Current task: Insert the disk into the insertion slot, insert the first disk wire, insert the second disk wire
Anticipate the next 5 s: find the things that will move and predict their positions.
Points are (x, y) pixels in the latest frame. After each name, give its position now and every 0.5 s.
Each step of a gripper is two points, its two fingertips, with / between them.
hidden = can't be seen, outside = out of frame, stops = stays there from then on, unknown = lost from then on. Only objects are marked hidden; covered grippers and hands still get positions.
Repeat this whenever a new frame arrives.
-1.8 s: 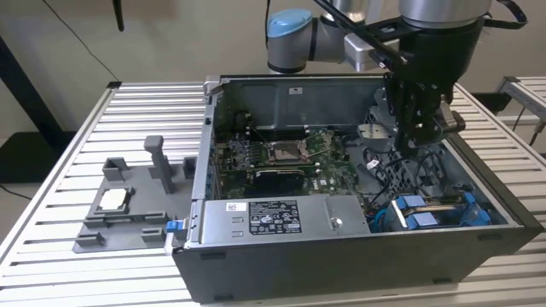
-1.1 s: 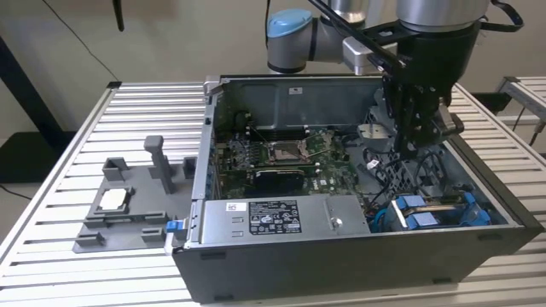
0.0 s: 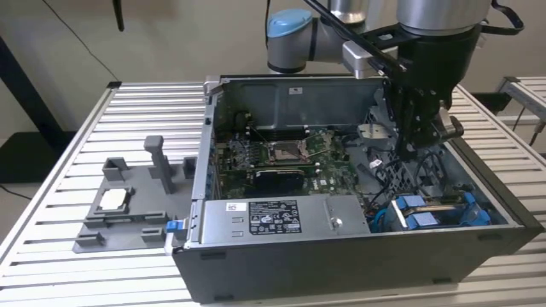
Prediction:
black disk wire with white tag: (390, 159) (392, 161) (395, 161) (398, 161) (400, 161) stops
gripper: (404, 155)/(406, 158) (408, 158)/(410, 161) (414, 163)/(416, 165) (418, 167)/(420, 170) (422, 172)/(425, 175) (424, 174)/(427, 177) (419, 166)/(421, 169) (419, 165)/(421, 169) (422, 166)/(424, 170) (428, 166)/(430, 170) (433, 167)/(435, 170)

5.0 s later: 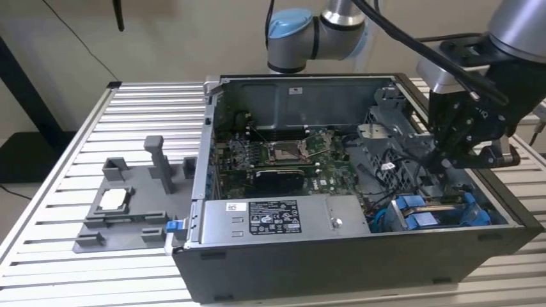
gripper: (433, 167)/(435, 170) (435, 169)/(437, 172) (437, 171)/(439, 175) (437, 174)/(440, 178) (437, 177)/(439, 180) (436, 179)/(439, 182) (435, 184)/(437, 187) (435, 185)/(437, 189) (435, 186)/(437, 189) stops

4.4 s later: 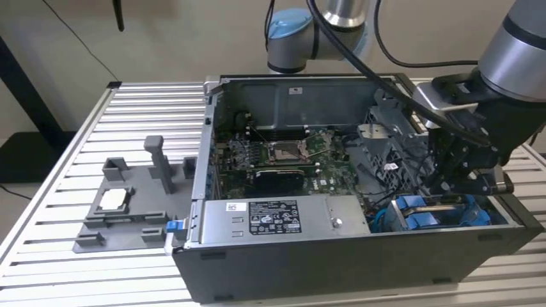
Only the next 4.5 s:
gripper: (434, 188)/(437, 191) (435, 189)/(437, 193) (436, 191)/(438, 194) (436, 192)/(438, 195) (435, 194)/(437, 197) (434, 195)/(436, 199) (433, 193)/(438, 201) (435, 191)/(440, 199) (438, 186)/(443, 194) (442, 180)/(447, 189)

